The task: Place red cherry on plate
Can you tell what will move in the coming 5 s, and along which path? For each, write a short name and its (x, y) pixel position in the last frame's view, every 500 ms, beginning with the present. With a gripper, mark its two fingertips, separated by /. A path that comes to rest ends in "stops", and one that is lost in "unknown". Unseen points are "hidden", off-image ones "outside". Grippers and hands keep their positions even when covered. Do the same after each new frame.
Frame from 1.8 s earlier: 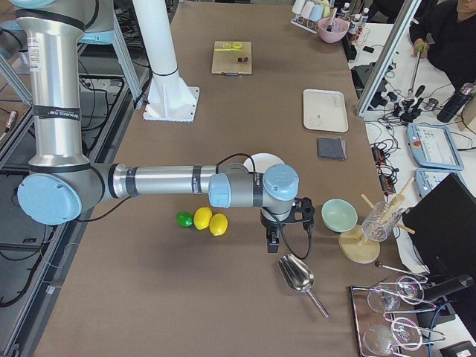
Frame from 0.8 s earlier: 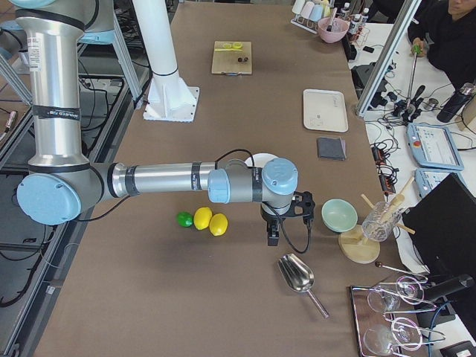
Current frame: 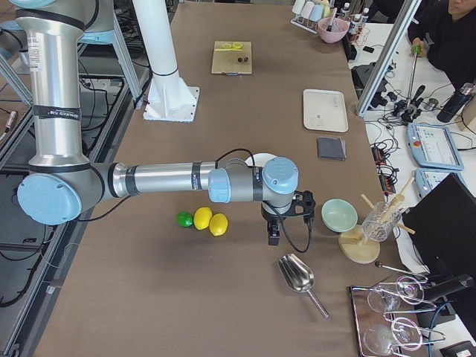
robot's right gripper: (272, 213)/(272, 239) (273, 212)/(273, 238) (273, 211)/(274, 237) (273, 211)/(274, 237) (274, 209)/(275, 235) (284, 191)/(289, 215) (286, 176)/(293, 198) (276, 176)/(285, 194) (270, 175)/(279, 192) (268, 182)/(275, 200) (272, 189)/(273, 192)

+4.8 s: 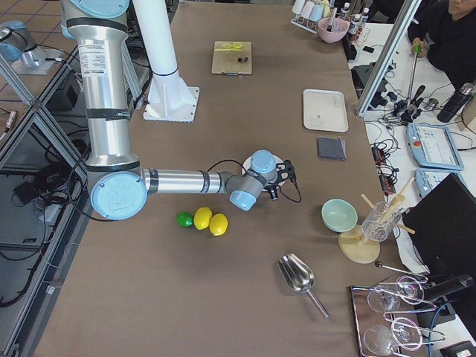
round white plate: (265, 172) (271, 152) (277, 132) (283, 111) (275, 107) (265, 102) (263, 103) stops
robot's left gripper: outside outside outside outside outside outside outside outside (282, 11)/(282, 15) (268, 32)/(269, 37) (252, 45)/(254, 52)
robot's right gripper: (271, 187)/(273, 194) (274, 187)/(274, 188) (285, 165)/(285, 167) (287, 123)/(287, 124) (272, 106)/(272, 107) (266, 110)/(266, 111) (265, 115)/(265, 117) (267, 107)/(267, 121) (277, 97)/(276, 114) (288, 107)/(287, 125) (290, 111)/(289, 129)

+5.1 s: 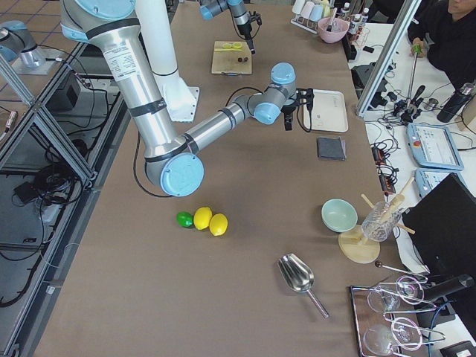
pair of dark red cherries: (242, 60) (242, 60) (242, 60) (242, 60) (242, 60) (250, 61) (262, 64) (273, 67) hidden hidden hidden
robot's left gripper: (250, 47)/(252, 54) (246, 52)/(247, 60) (246, 54)/(247, 62) (246, 56)/(247, 61) (247, 58)/(247, 60) (251, 53)/(251, 53) (265, 50)/(265, 51) (277, 62)/(278, 62) (272, 83)/(272, 84) (268, 100)/(268, 101) (265, 94)/(268, 100)

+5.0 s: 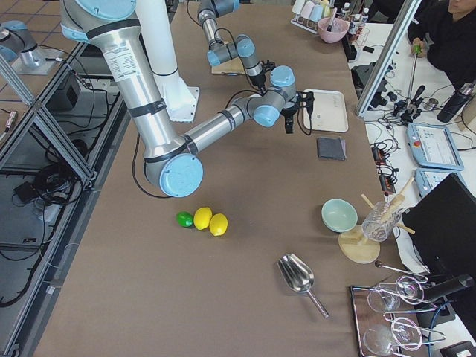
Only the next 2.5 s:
robot's left gripper: (265, 96)/(267, 101) (281, 63)/(284, 71) (306, 18)/(305, 27) outside/(300, 8) outside outside
robot's right gripper: (291, 114)/(291, 132) (296, 121)/(295, 138) (303, 153)/(306, 170) (291, 197)/(295, 220) (276, 217)/(277, 243) (276, 218)/(277, 243)

